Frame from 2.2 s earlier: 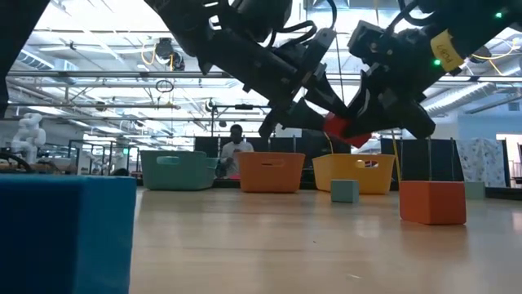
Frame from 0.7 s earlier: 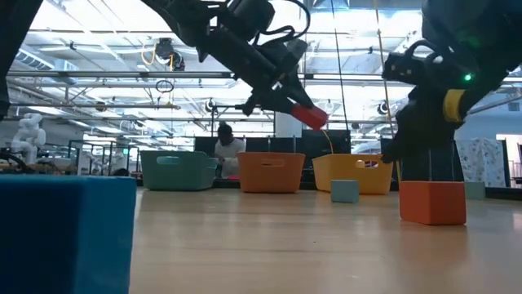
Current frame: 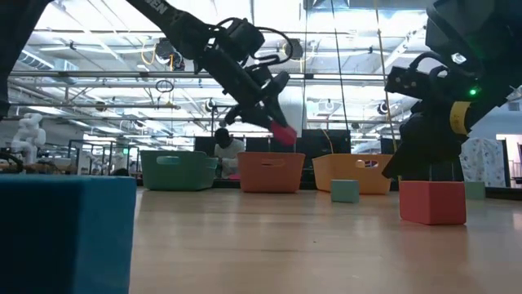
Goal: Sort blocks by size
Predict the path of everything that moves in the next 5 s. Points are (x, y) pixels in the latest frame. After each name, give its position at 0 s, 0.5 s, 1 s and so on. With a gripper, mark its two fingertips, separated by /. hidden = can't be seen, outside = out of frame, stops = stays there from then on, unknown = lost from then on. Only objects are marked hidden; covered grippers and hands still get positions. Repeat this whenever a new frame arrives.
red rectangular block: (283, 133) (268, 149) hidden hidden hidden hidden hidden hidden hidden hidden hidden
robot's left gripper: (278, 128)/(286, 124) (264, 145)/(272, 144) (259, 162)/(267, 163) (257, 162)/(268, 163) (263, 147)/(277, 147) (286, 117)/(299, 115) (282, 121)/(296, 119) (271, 120)/(284, 119) (171, 98)/(174, 95) (39, 98)/outside (80, 6)/outside
robot's right gripper: (385, 173)/(392, 162) (381, 171)/(389, 161) (375, 170)/(384, 161) (375, 170)/(384, 161) (375, 170)/(384, 161) (382, 178)/(390, 168) (377, 175)/(386, 167) (364, 167)/(371, 161) (348, 154)/(353, 151) stops

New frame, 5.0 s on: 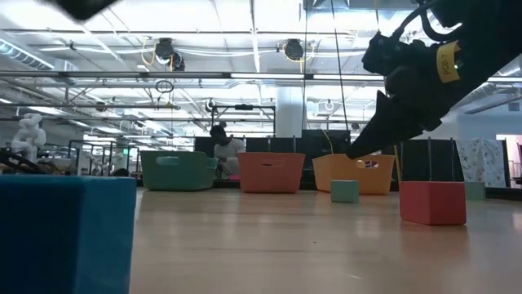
blue rectangular block: (64, 238) (64, 238) (64, 238) (64, 238) (88, 237) (193, 183) (276, 96) (294, 114) (285, 137) hidden hidden
robot's left gripper: (80, 6)/outside (77, 106)/outside (83, 79)/outside (1, 191)/outside (7, 266)/outside (133, 240)/(102, 259) (240, 118)/(245, 113) (272, 119)/(280, 119) (267, 139)/(273, 140) (258, 143)/(264, 143) (260, 157)/(265, 157)
robot's right gripper: (349, 156)/(354, 154) (348, 154)/(355, 155) (362, 194)/(367, 186) (368, 202)/(374, 195) (356, 193)/(362, 186) (351, 188)/(356, 182) (351, 187)/(356, 181) (356, 191)/(358, 183) (350, 192)/(350, 179) (338, 194)/(340, 180) (336, 193)/(339, 179)

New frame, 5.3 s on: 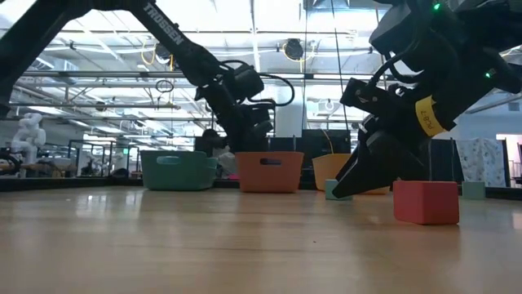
green cube: (474, 190) (474, 190) (474, 190) (474, 190) (474, 190) (474, 190) (474, 190) (467, 183) (422, 149) (356, 136) hidden
robot's left gripper: (257, 167)/(265, 167) (258, 159)/(267, 159) (273, 95)/(281, 89) (283, 94)/(290, 86) (299, 72)/(305, 61) (302, 63)/(308, 50) (301, 66)/(306, 56) (301, 66)/(306, 56) (301, 66)/(306, 56) (300, 67)/(306, 58) (293, 80)/(299, 75)
robot's right gripper: (335, 193)/(339, 179) (334, 191)/(338, 178) (363, 169)/(368, 156) (418, 143)/(421, 135) (438, 150)/(446, 142) (460, 179)/(467, 171) (471, 192)/(479, 184) (470, 190)/(474, 187) (416, 149)/(421, 150) (352, 134)/(358, 136) (342, 163)/(348, 164)

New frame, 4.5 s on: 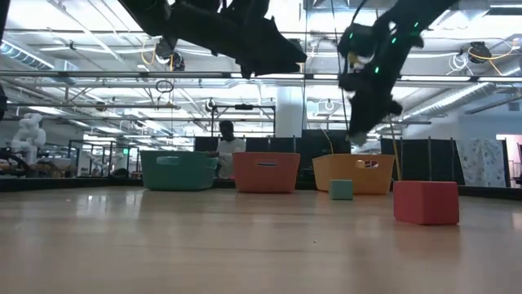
green cube: (341, 189) (341, 189) (341, 189) (341, 189) (341, 189) (341, 189) (340, 189) (339, 189) (347, 155) (353, 128) (358, 111)
robot's left gripper: (300, 67)/(306, 58) (293, 80)/(299, 75) (291, 84)/(297, 80) (292, 82)/(298, 77) (300, 113)/(308, 111) (325, 147)/(334, 148) (339, 179)/(348, 182) (334, 187)/(340, 188) (340, 161)/(346, 157) (348, 132)/(353, 121) (354, 115)/(358, 100)
robot's right gripper: (352, 134)/(358, 136) (342, 163)/(348, 164) (342, 173)/(348, 173) (341, 171)/(350, 170) (346, 139)/(355, 141) (355, 113)/(359, 117) (359, 105)/(360, 110) (361, 100)/(361, 107) (372, 113)/(366, 114) (370, 108)/(358, 101) (366, 117)/(350, 102)

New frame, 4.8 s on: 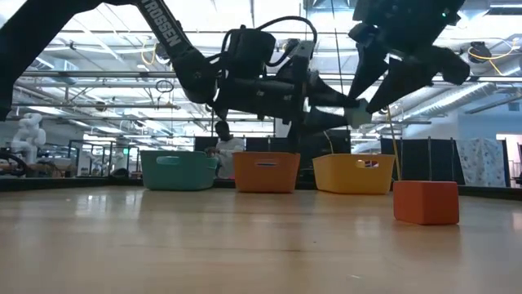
green cube: (357, 114) (359, 106) (359, 105) (367, 105) (363, 105) hidden hidden hidden hidden hidden hidden
robot's left gripper: (353, 119)/(356, 105) (355, 113)/(358, 98) (355, 115)/(359, 89) (351, 120)/(354, 95) (354, 118)/(356, 92) (354, 118)/(357, 91) (353, 120)/(356, 95) (350, 132)/(353, 109) (349, 153)/(351, 140) (373, 145)/(379, 134) (367, 137)/(391, 129)
robot's right gripper: (368, 112)/(352, 99) (362, 115)/(351, 103) (359, 112)/(353, 105) (368, 103)/(367, 98) (349, 112)/(352, 111) (346, 155)/(350, 154) (347, 180)/(351, 179) (341, 173)/(347, 172) (363, 125)/(367, 126) (397, 96)/(399, 98) (403, 96)/(404, 100)

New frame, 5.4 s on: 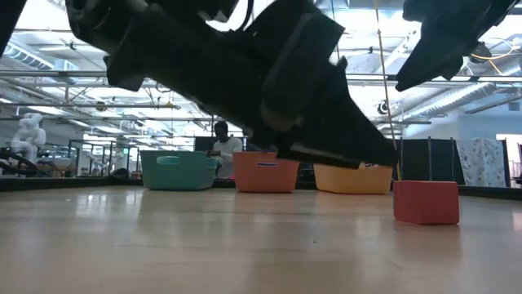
red cube: (426, 203) (425, 202) (425, 202) (424, 194) (423, 173) (422, 153) (400, 100) (380, 98) (381, 78) (380, 74) (380, 73)
robot's left gripper: (359, 161)/(393, 157) (390, 184)/(448, 187) (383, 189)/(429, 189) (396, 201)/(444, 204) (404, 196)/(437, 196) (407, 173)/(430, 169) (388, 106)/(403, 91) (375, 103)/(383, 86) (379, 83)/(384, 64) (380, 79)/(384, 59) (374, 87)/(379, 59)
robot's right gripper: (397, 81)/(397, 88) (402, 78)/(402, 86) (402, 73)/(402, 80) (402, 74)/(400, 79) (401, 71)/(398, 74) (399, 66)/(397, 68) (422, 58)/(417, 59) (404, 68)/(391, 62) (393, 80)/(378, 69) (378, 81)/(371, 75) (370, 86)/(366, 80)

